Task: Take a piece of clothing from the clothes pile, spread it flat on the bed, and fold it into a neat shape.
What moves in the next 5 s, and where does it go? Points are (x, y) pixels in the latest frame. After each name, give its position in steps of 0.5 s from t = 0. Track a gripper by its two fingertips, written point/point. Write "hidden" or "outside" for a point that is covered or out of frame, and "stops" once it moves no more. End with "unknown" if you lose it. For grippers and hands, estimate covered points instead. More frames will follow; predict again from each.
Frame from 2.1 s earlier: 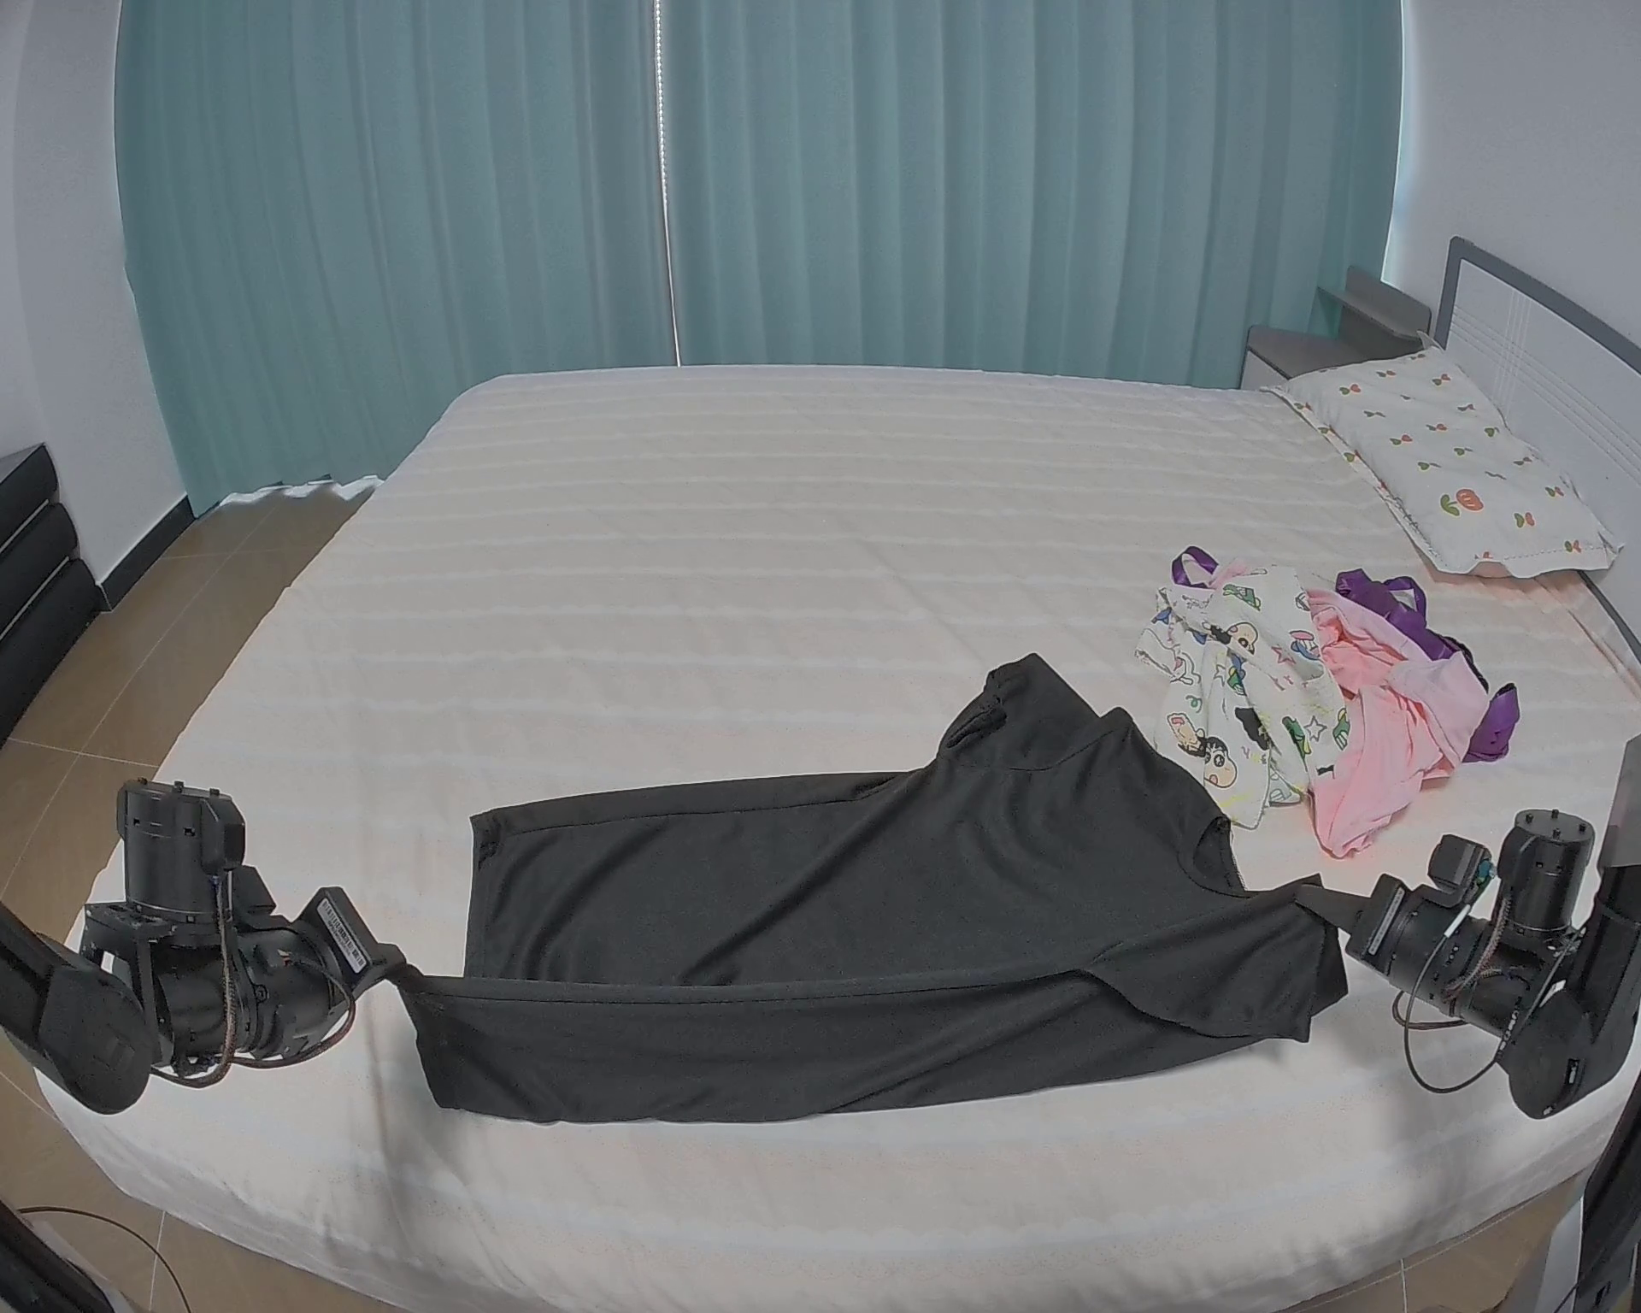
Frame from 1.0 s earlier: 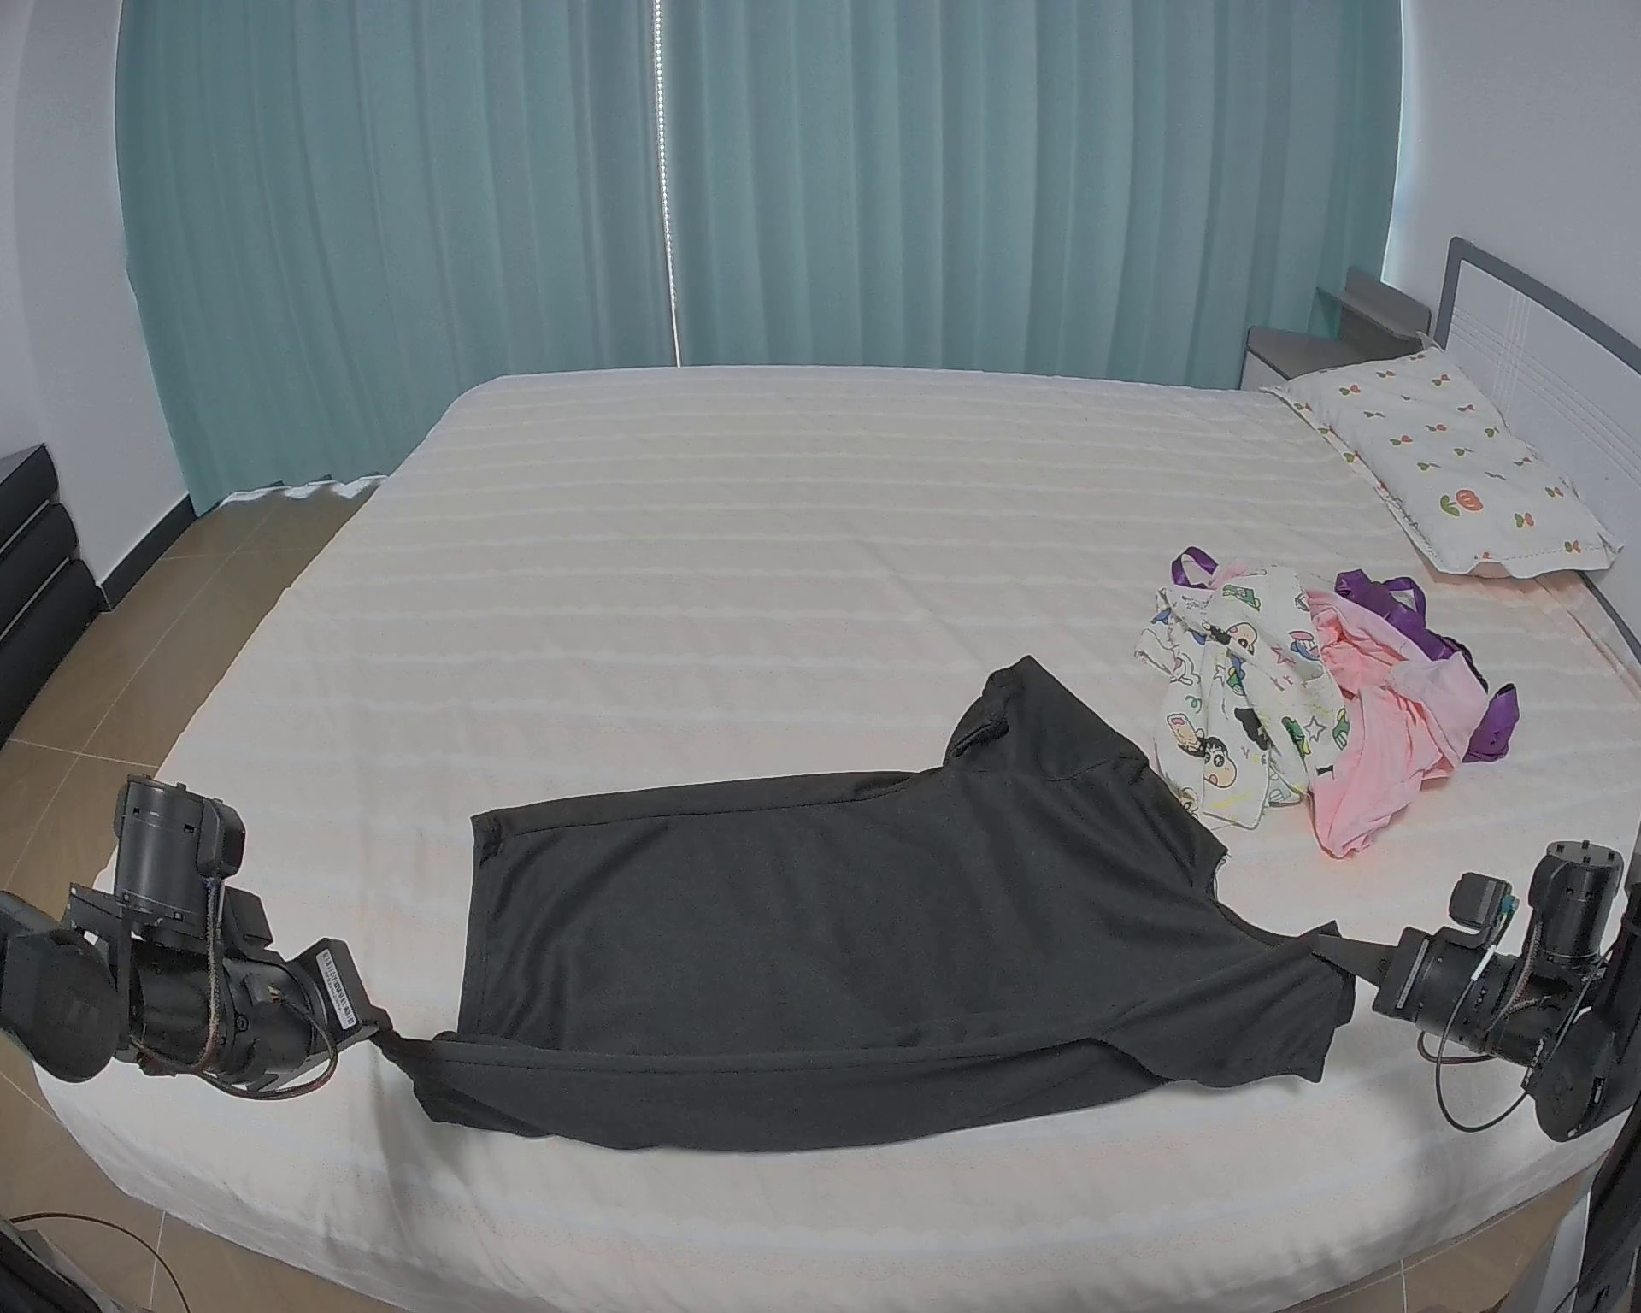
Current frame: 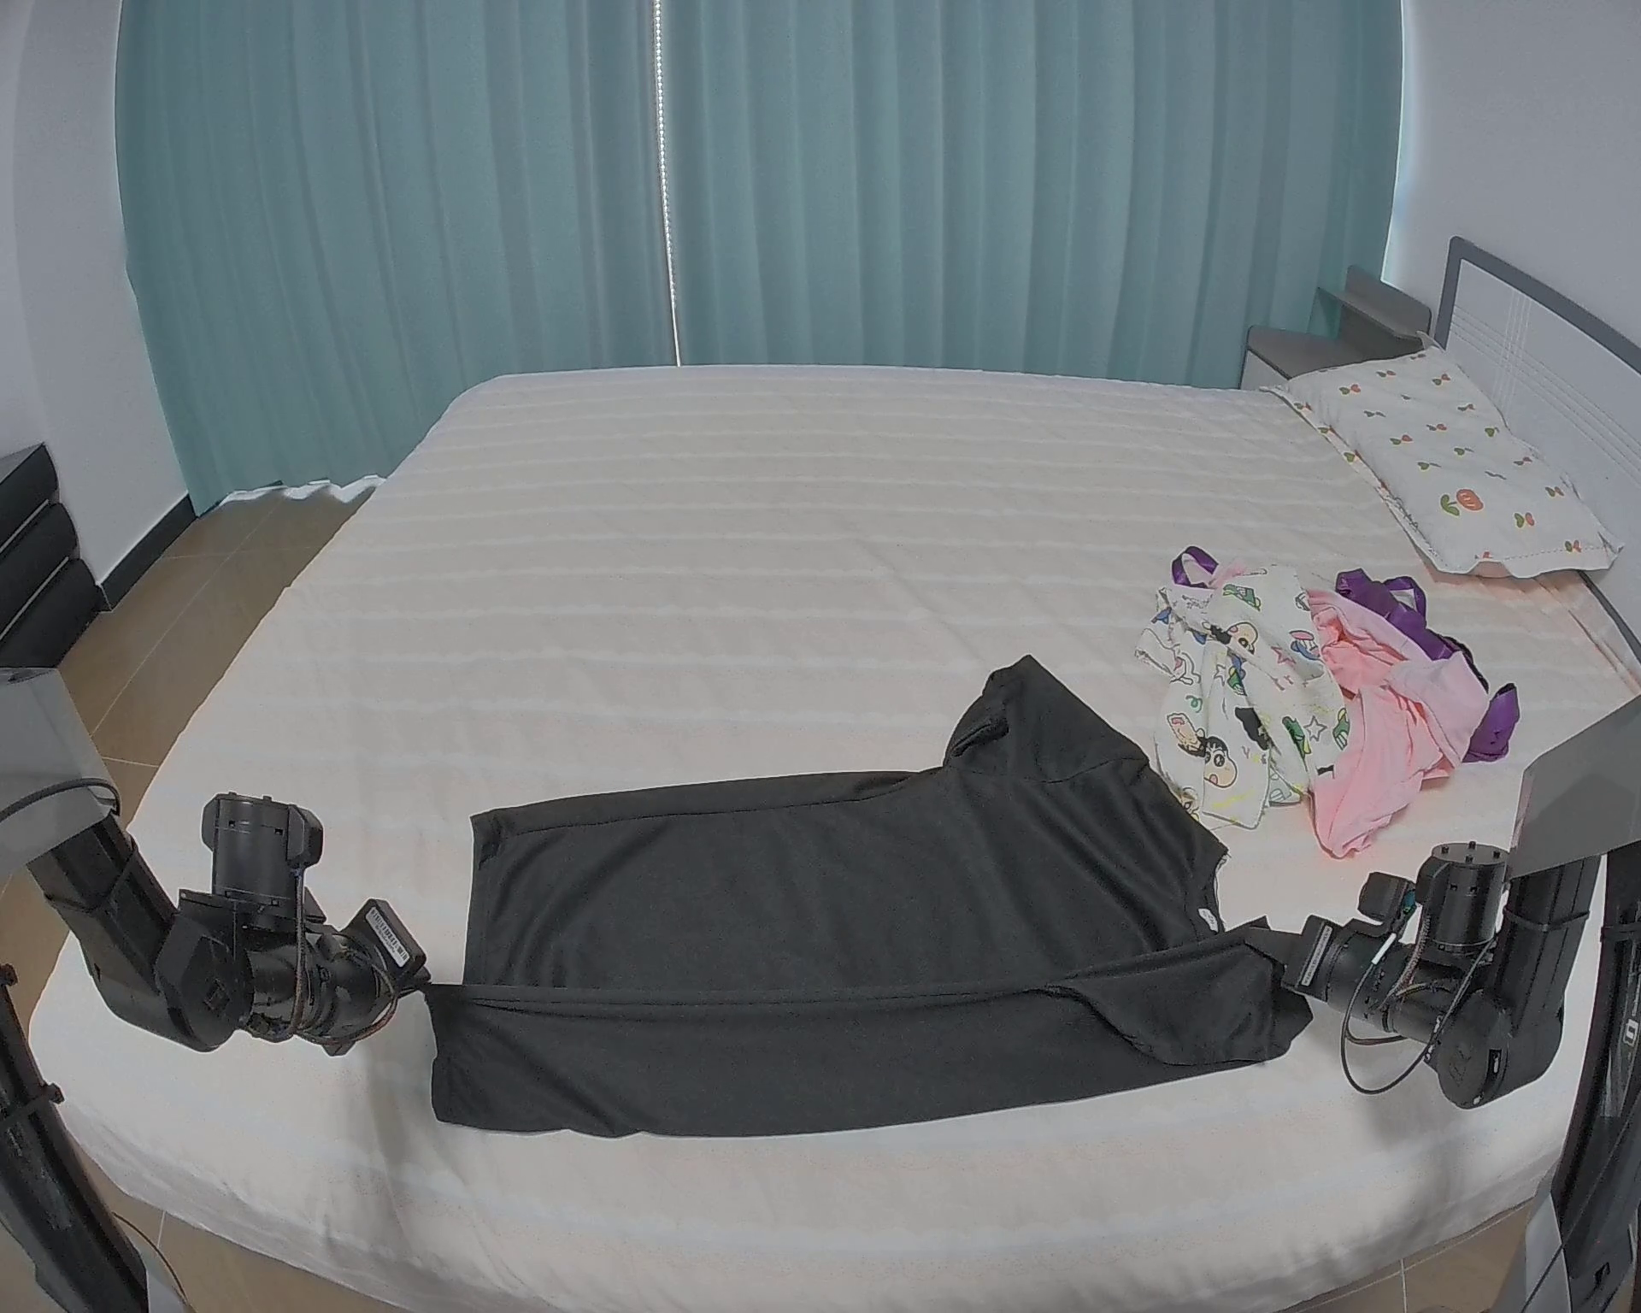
robot's left gripper: (422, 979)/(426, 975) (419, 1041)/(480, 967) (422, 1022)/(471, 931) stops
robot's right gripper: (1257, 928)/(1260, 930) (1232, 922)/(1280, 946) (1268, 866)/(1320, 921) (1206, 939)/(1264, 1008) (1155, 1000)/(1218, 1070) (1155, 969)/(1206, 1051) (1166, 950)/(1209, 1029) (1182, 990)/(1184, 995) (1191, 927)/(1195, 931) (1192, 833)/(1196, 837) (1200, 852)/(1204, 856)

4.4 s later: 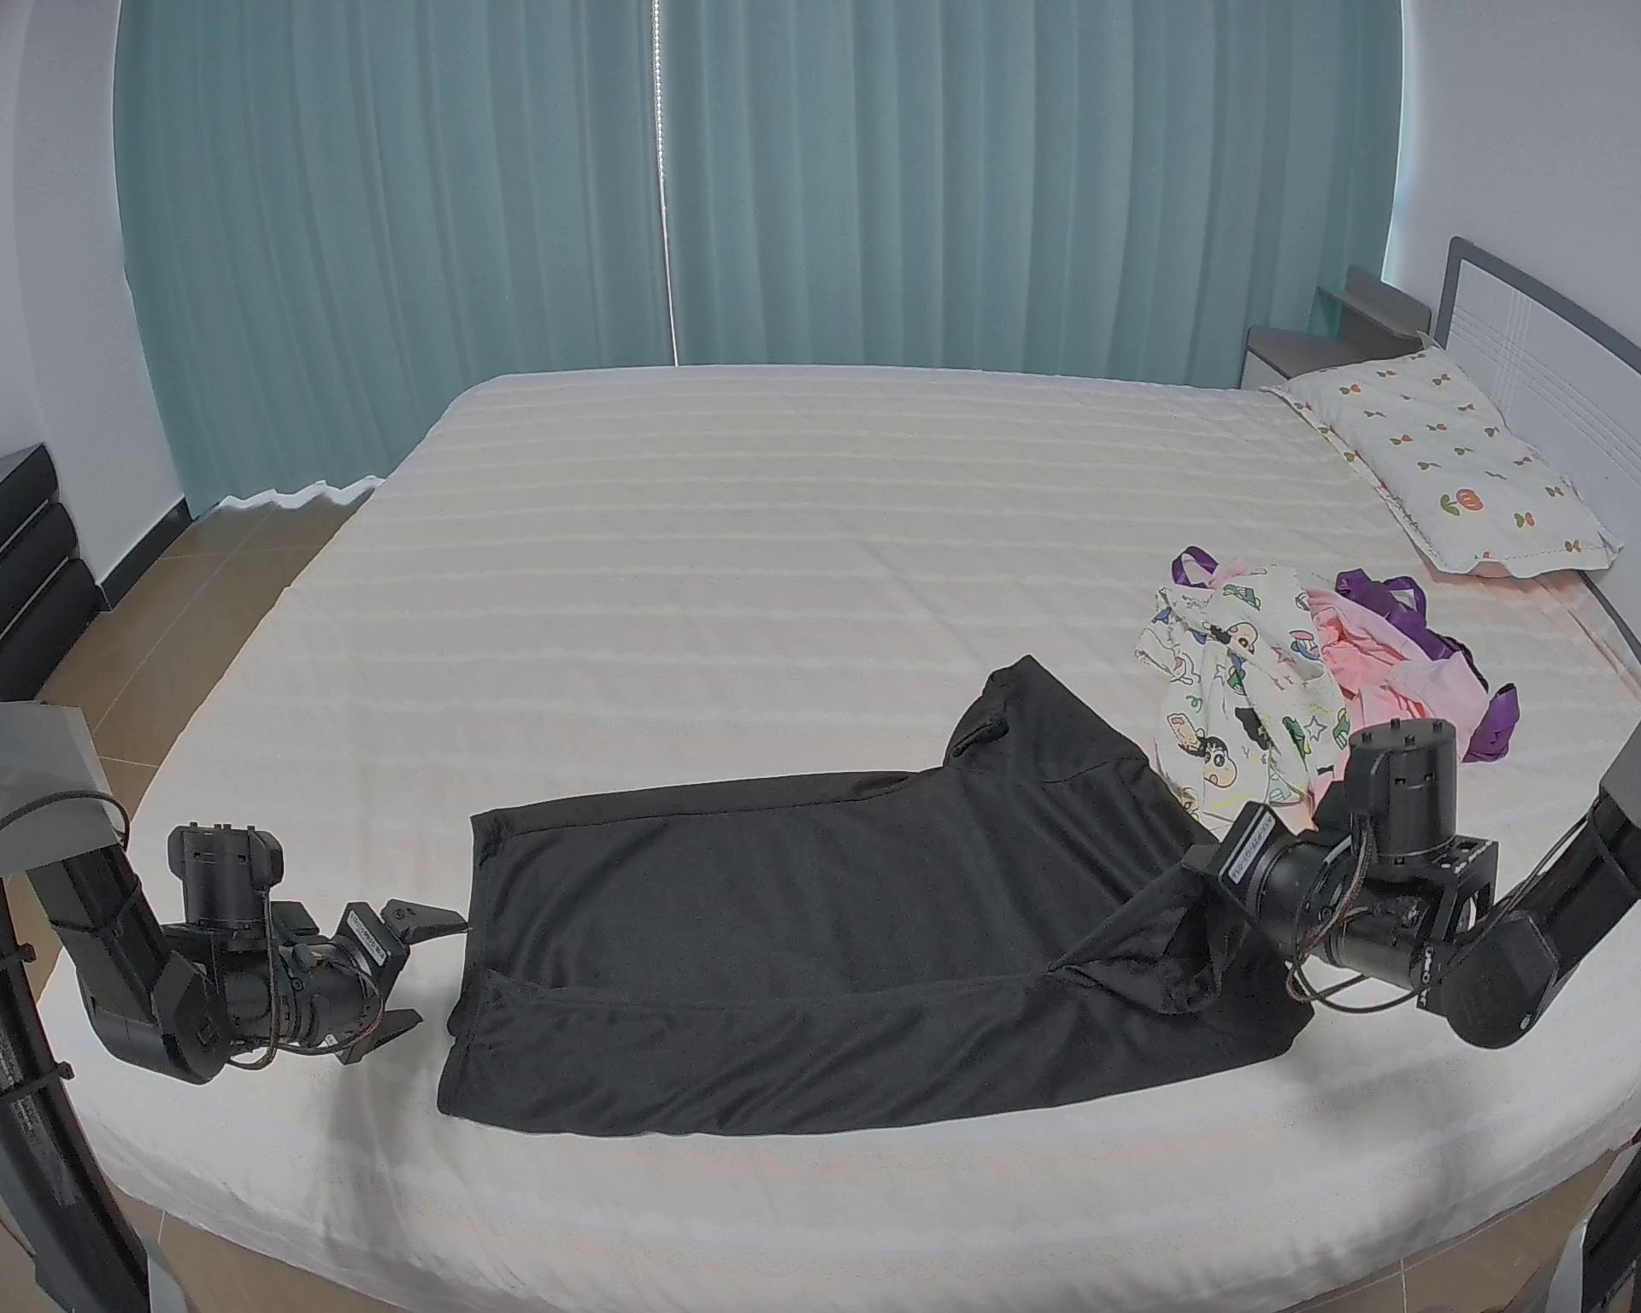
robot's left gripper: (419, 1014)/(464, 924) (419, 1014)/(464, 923) (420, 1014)/(465, 924) (420, 1013)/(465, 923) (420, 1014)/(465, 924) (420, 1013)/(465, 923) (420, 1014)/(465, 924) (420, 1013)/(464, 922) (434, 959)/(481, 874) (458, 987)/(524, 918) (467, 970)/(471, 966)
robot's right gripper: (1193, 849)/(1198, 853) (1193, 837)/(1198, 841) (1238, 928)/(1243, 931) (1203, 944)/(1299, 997) (1186, 924)/(1279, 968) (1179, 927)/(1269, 967) (1238, 931)/(1243, 933) (1227, 903)/(1269, 937) (1224, 883)/(1291, 946) (1219, 898)/(1287, 960) (1215, 904)/(1283, 965)

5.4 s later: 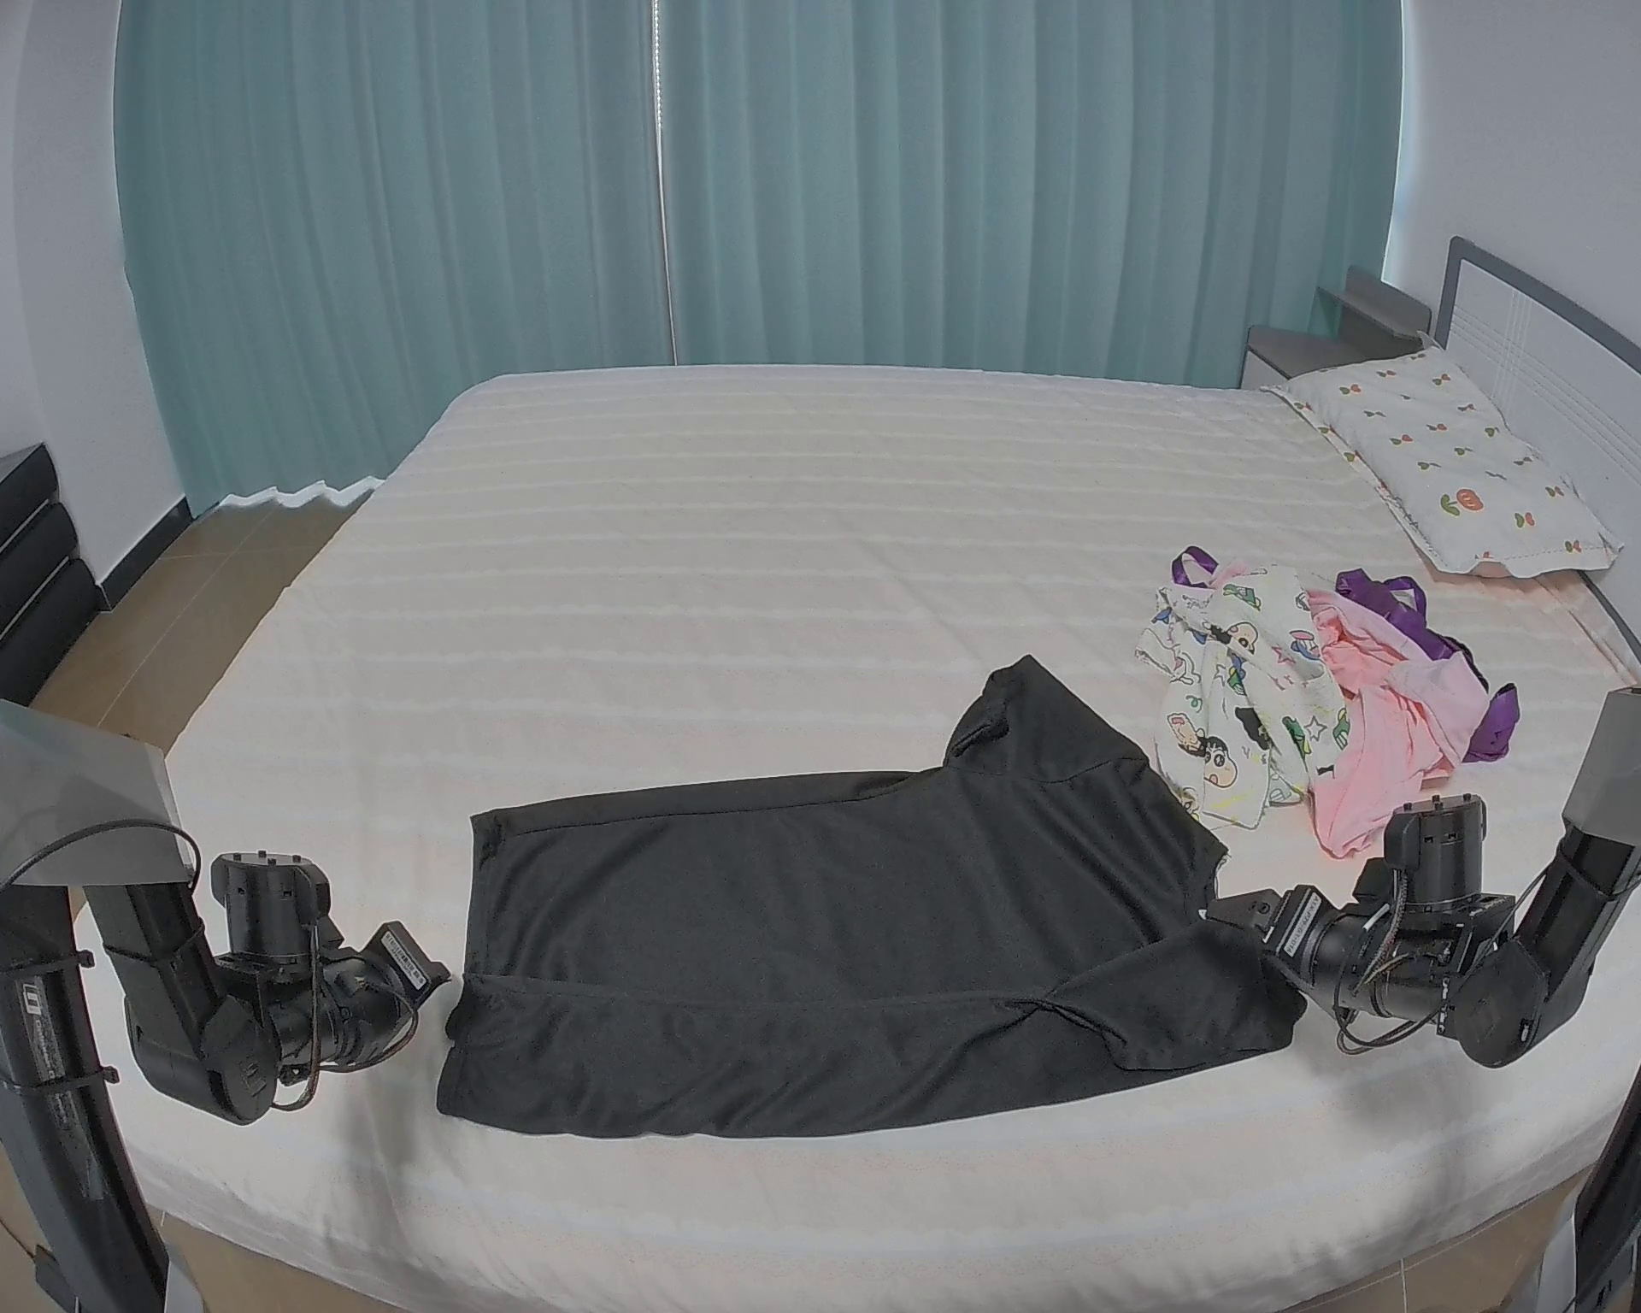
robot's left gripper: (445, 975)/(448, 971) (441, 972)/(445, 968) (409, 989)/(469, 914) (401, 976)/(456, 896) (400, 953)/(454, 873) (416, 856)/(482, 785) (434, 863)/(511, 808) (493, 850)/(499, 845) (486, 831)/(490, 827) stops
robot's right gripper: (1215, 905)/(1283, 966) (1222, 901)/(1290, 963) (1224, 897)/(1291, 959) (1220, 898)/(1288, 960) (1218, 896)/(1286, 958) (1218, 895)/(1286, 958) (1193, 915)/(1265, 973) (1195, 905)/(1266, 964) (1184, 788)/(1256, 849) (1094, 721)/(1183, 750) (1069, 739)/(1151, 763)

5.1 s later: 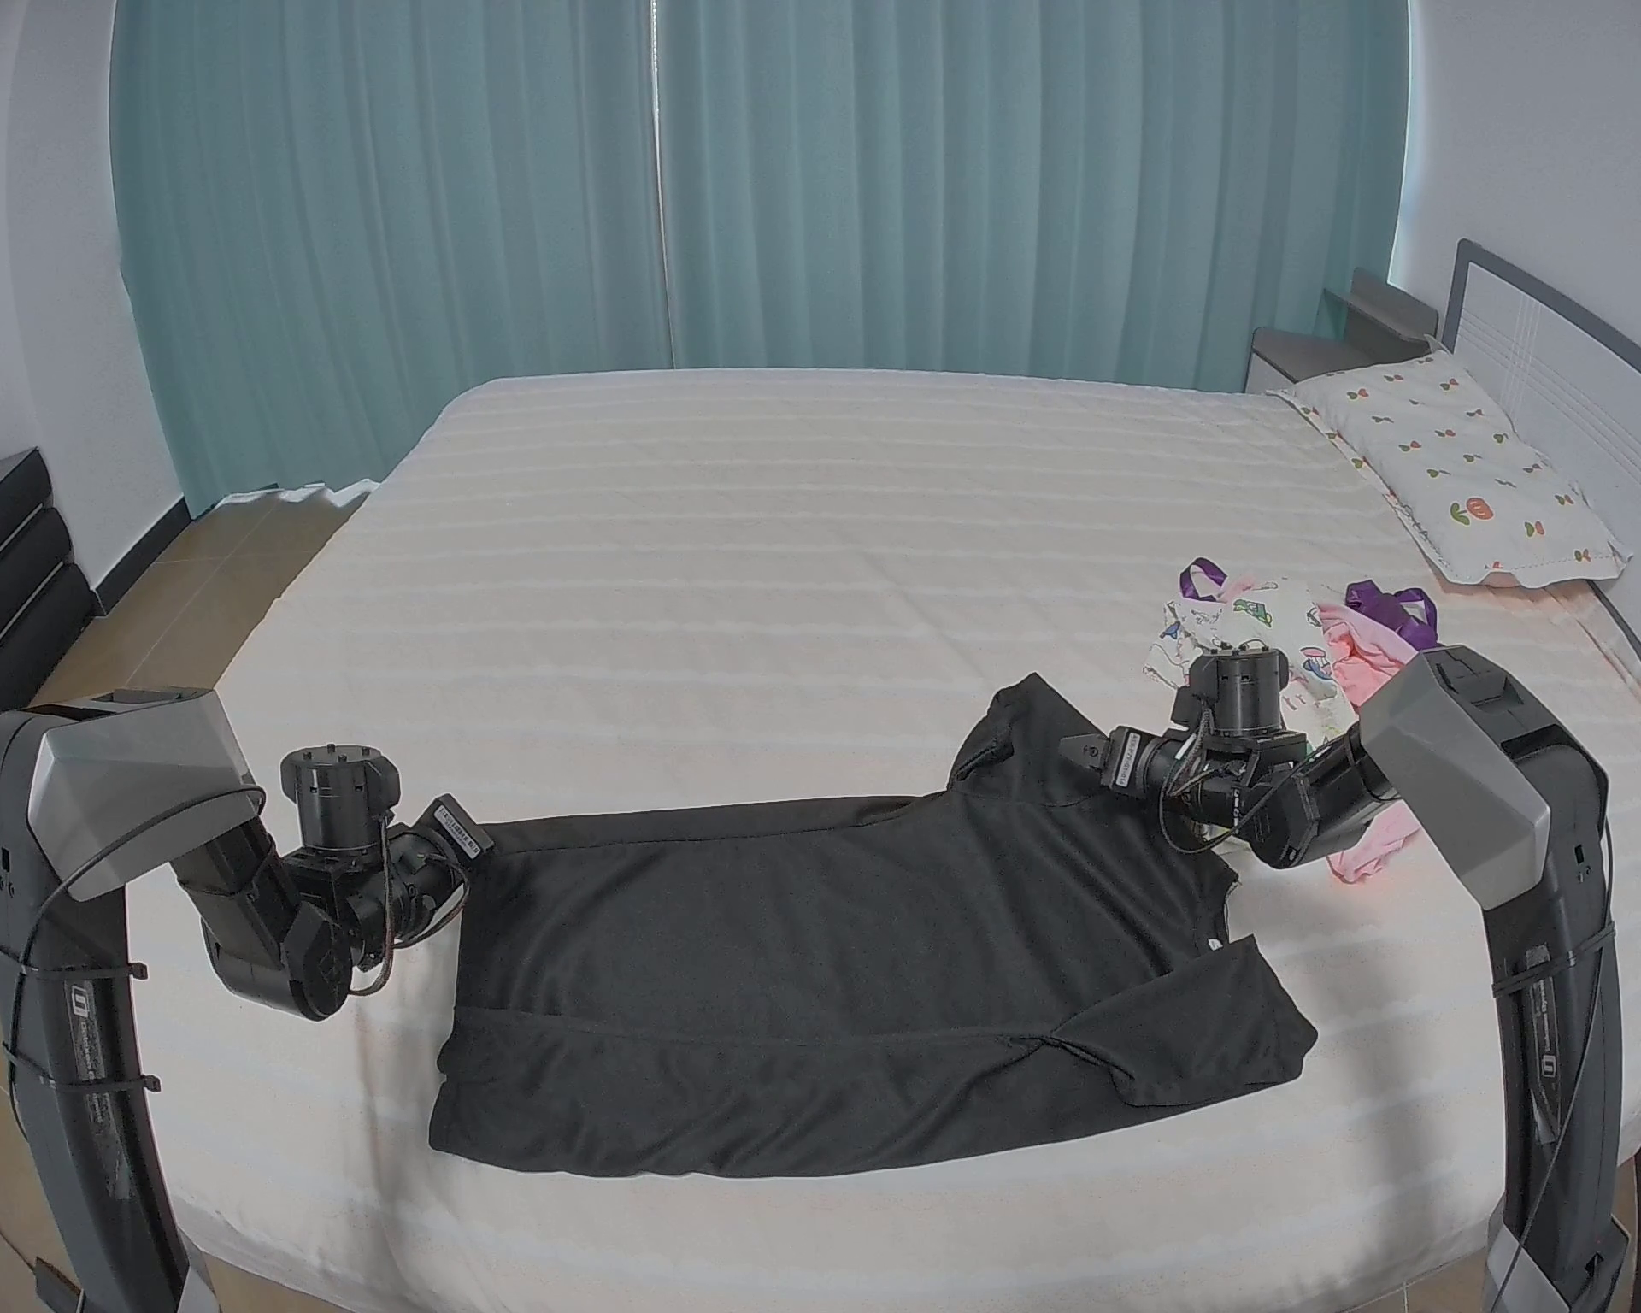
black T-shirt: (877, 967) (877, 963) (875, 958) (866, 952) (864, 947) (863, 948) (862, 949) (864, 969) (870, 997) stops
robot's left gripper: (477, 838)/(481, 834) (471, 837)/(474, 833) (448, 818)/(451, 814) (428, 797)/(432, 792) (424, 796)/(427, 791) (420, 801)/(423, 797) (401, 785)/(404, 781) (395, 844)/(399, 840) (399, 946)/(403, 943) (426, 1015)/(431, 1012) (395, 1047)/(473, 994)
robot's right gripper: (1070, 738)/(1151, 763) (1114, 741)/(1119, 743) (1137, 703)/(1141, 705) (1113, 698)/(1118, 700) (1130, 686)/(1135, 688) (1143, 696)/(1147, 698) (1147, 702)/(1151, 704) (1185, 735)/(1189, 737) (1211, 834)/(1216, 836) (1206, 903)/(1211, 904) (1172, 885)/(1251, 905)

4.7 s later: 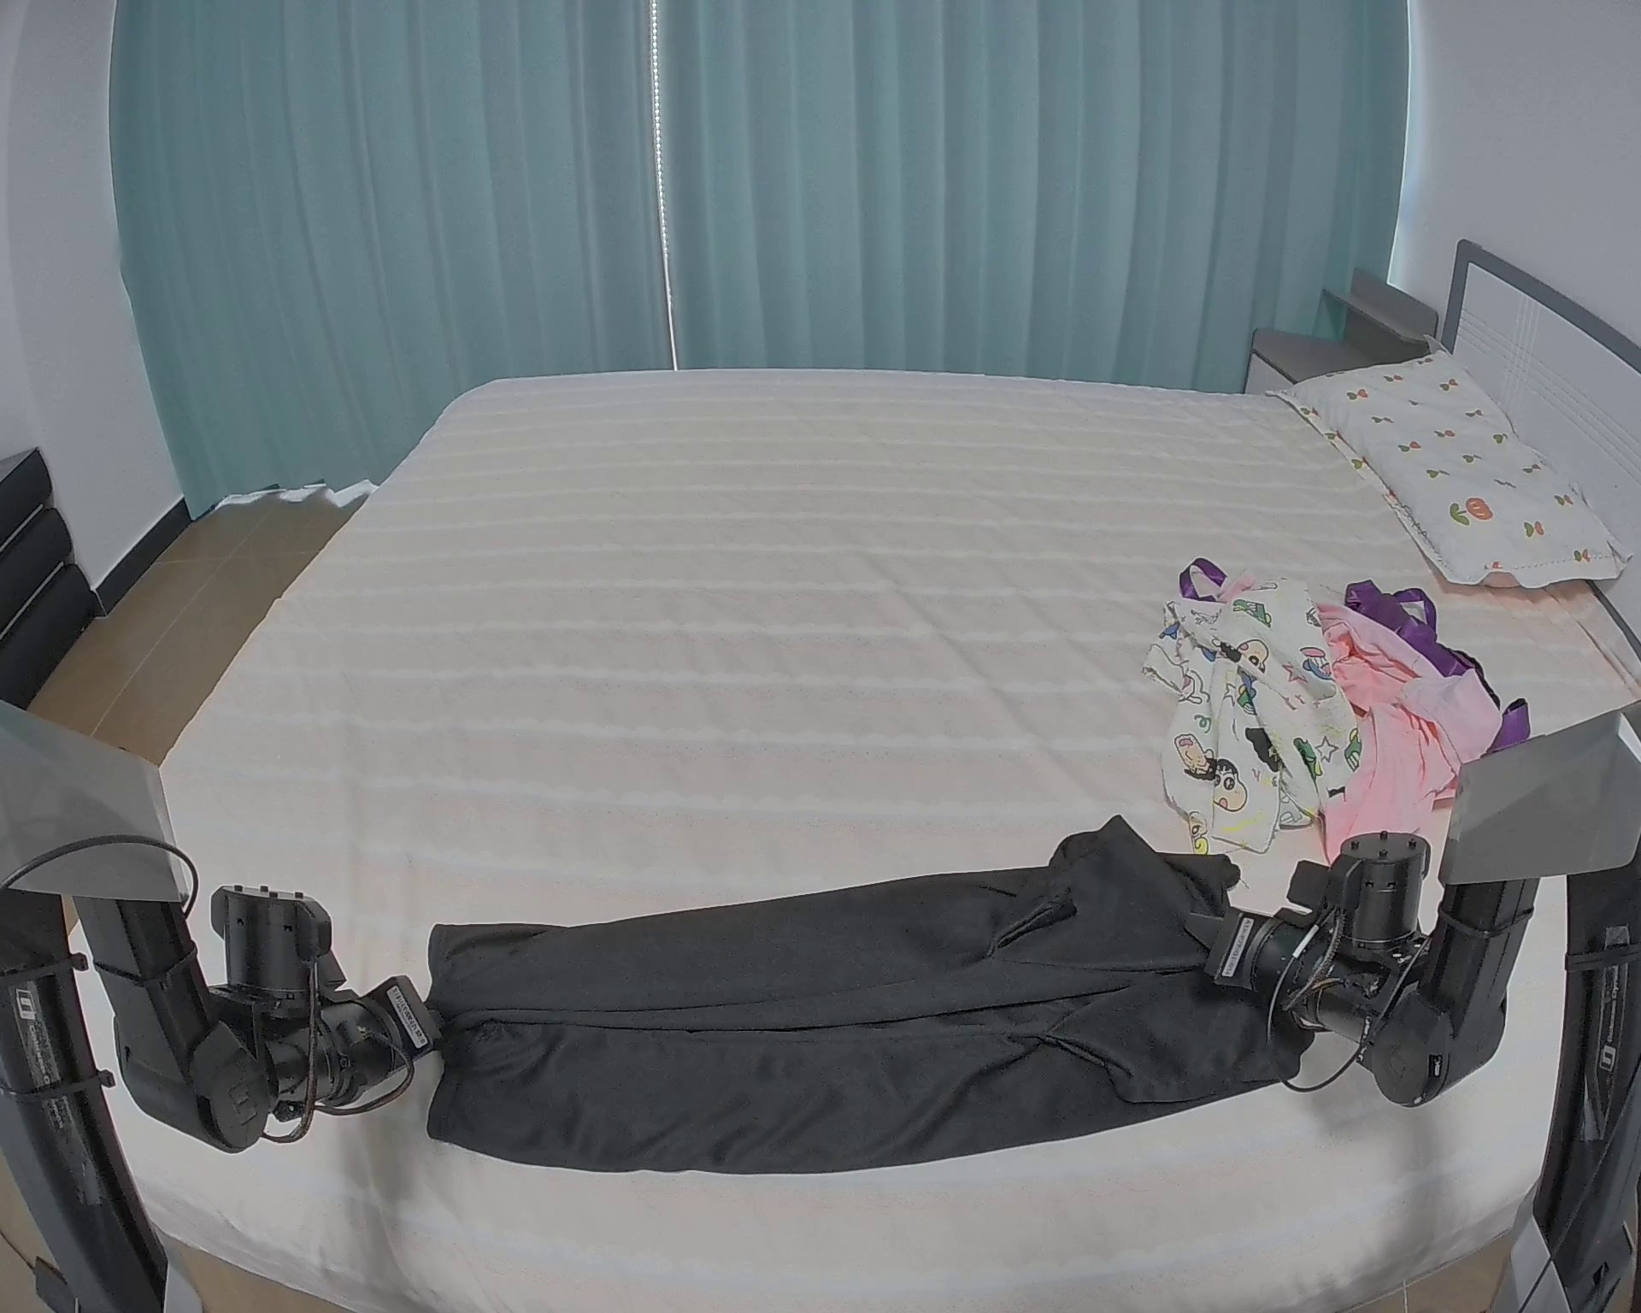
robot's left gripper: (430, 1027)/(441, 1020) (393, 1031)/(461, 962) (422, 953)/(450, 845) (446, 961)/(470, 857) (454, 991)/(483, 893) stops
robot's right gripper: (1195, 911)/(1216, 916) (1182, 865)/(1259, 890) (1154, 840)/(1229, 884) (1120, 808)/(1180, 857) (1127, 822)/(1188, 863) (1136, 835)/(1196, 876) (1173, 869)/(1176, 871) (1209, 893)/(1212, 895) (1191, 854)/(1251, 890) (1082, 808)/(1146, 862) (1039, 868)/(1108, 917)

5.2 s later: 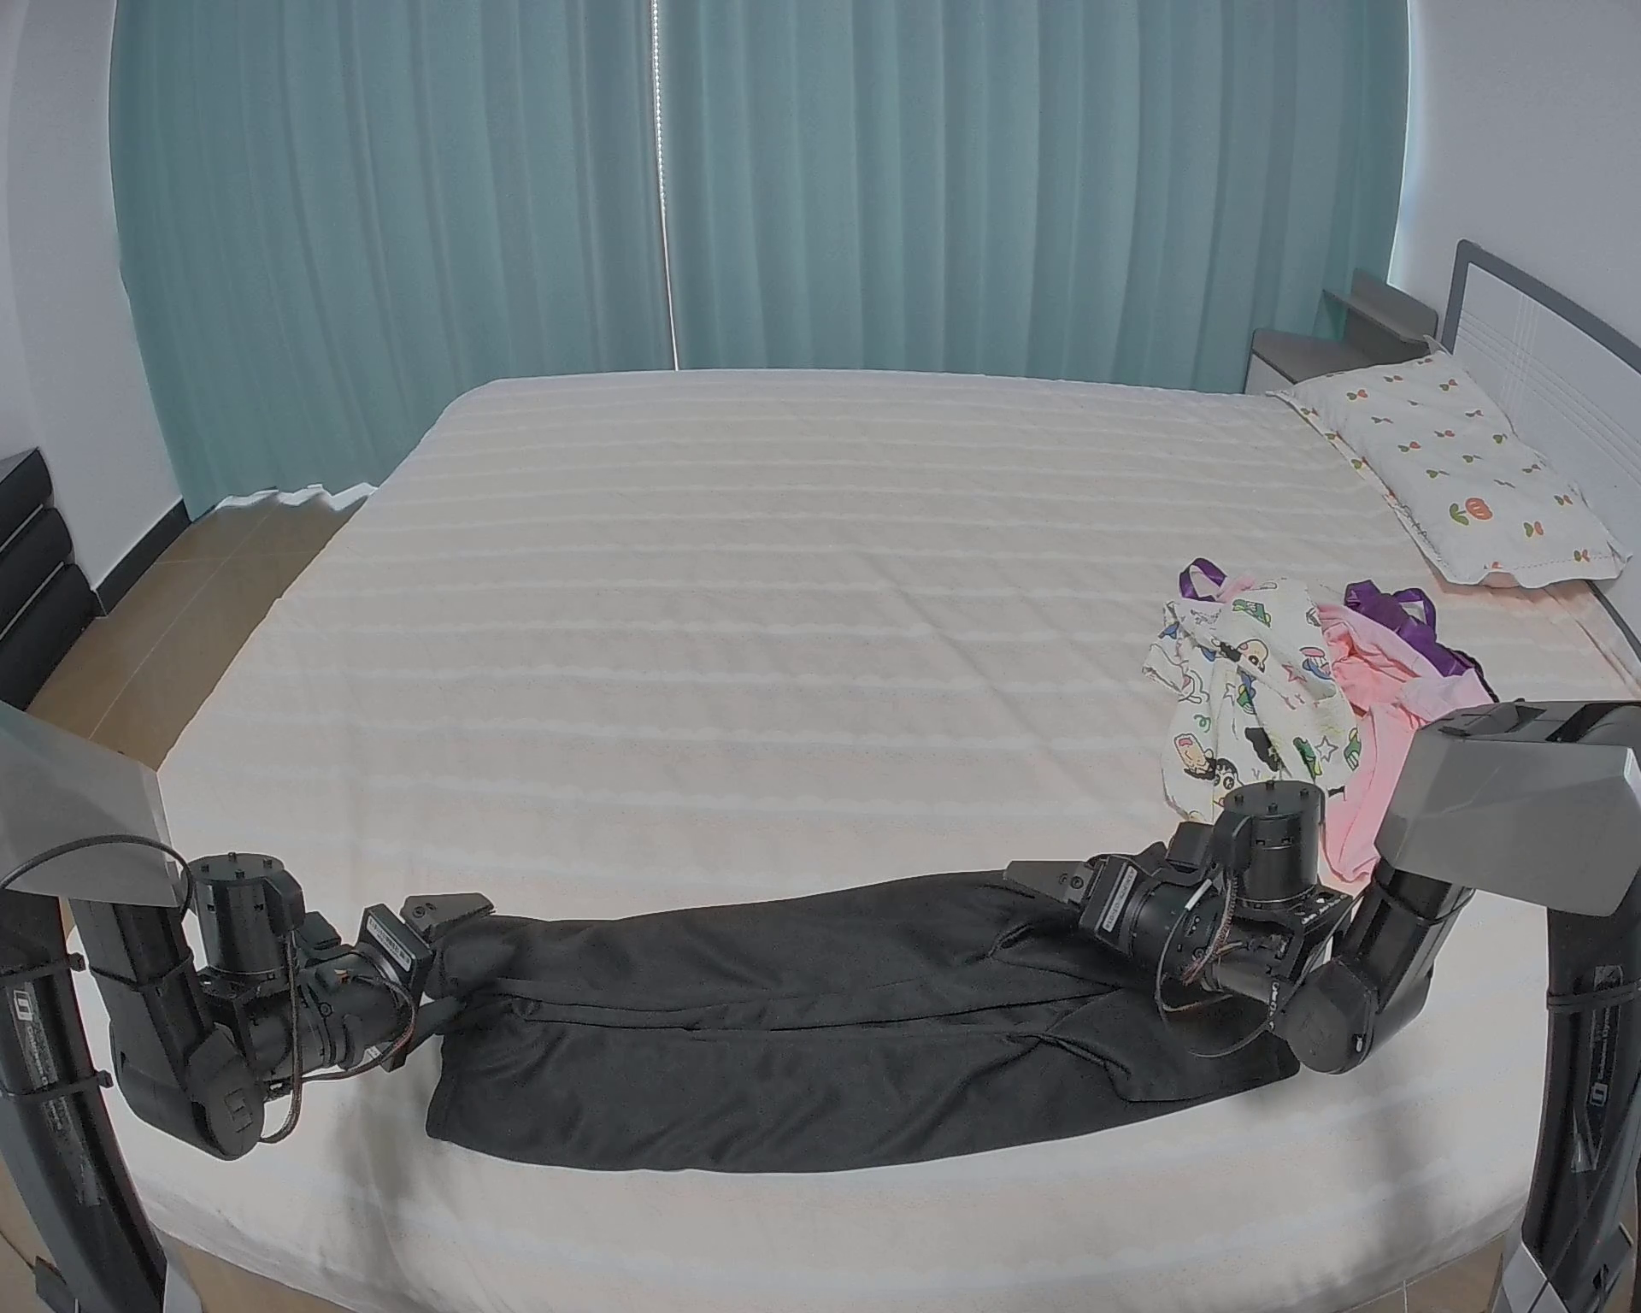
robot's left gripper: (457, 1000)/(488, 904) (458, 1000)/(489, 905) (458, 999)/(490, 904) (437, 985)/(470, 889) (415, 1017)/(464, 922) (432, 1001)/(493, 911) (450, 988)/(469, 965) (439, 936)/(443, 931) (445, 909)/(449, 905) (436, 954)/(461, 927) (410, 979)/(472, 907)
robot's right gripper: (1016, 861)/(1085, 908) (1006, 785)/(1053, 848) (975, 812)/(1025, 870) (1001, 783)/(1047, 848) (1035, 780)/(1083, 850) (1044, 786)/(1095, 857) (1051, 783)/(1102, 853) (1086, 796)/(1146, 873) (1102, 844)/(1160, 927) stops

